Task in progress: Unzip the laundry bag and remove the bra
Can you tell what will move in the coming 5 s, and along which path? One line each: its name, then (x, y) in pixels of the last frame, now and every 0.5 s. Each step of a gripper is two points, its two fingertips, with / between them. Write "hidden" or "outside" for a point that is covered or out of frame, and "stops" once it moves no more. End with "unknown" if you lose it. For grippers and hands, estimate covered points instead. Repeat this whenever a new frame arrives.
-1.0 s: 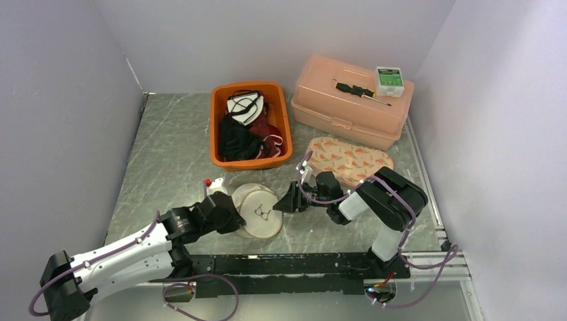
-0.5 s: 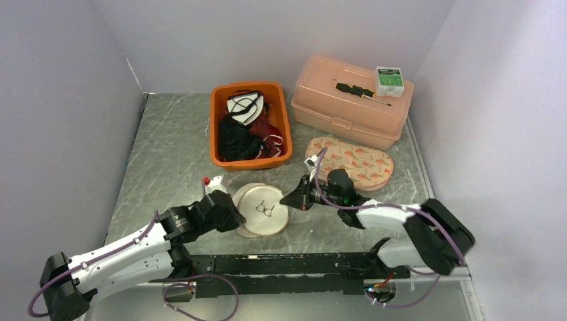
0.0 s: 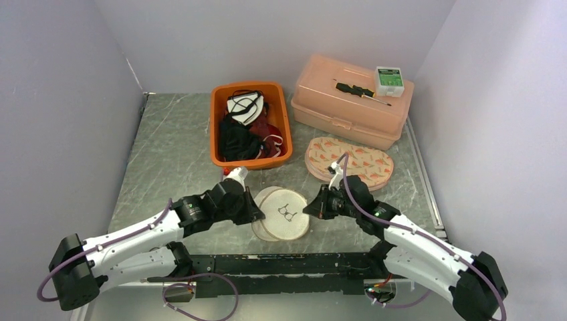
robot's left gripper: (263, 215)/(263, 215) (263, 206)/(263, 206) (257, 209)/(257, 209) (261, 217)/(261, 217) (262, 218)/(262, 218) (261, 217)/(261, 217) (262, 217)/(262, 217) (263, 217)/(263, 217) (254, 216)/(267, 214) (246, 202)/(264, 201) (227, 174)/(251, 175)
robot's right gripper: (305, 209)/(305, 209) (306, 201)/(306, 201) (299, 202)/(300, 202) (302, 209)/(303, 209) (302, 210)/(306, 210) (304, 205)/(308, 205) (297, 211)/(300, 211) (298, 211)/(300, 212) (296, 207)/(307, 207) (311, 193)/(324, 189) (335, 167)/(356, 172)

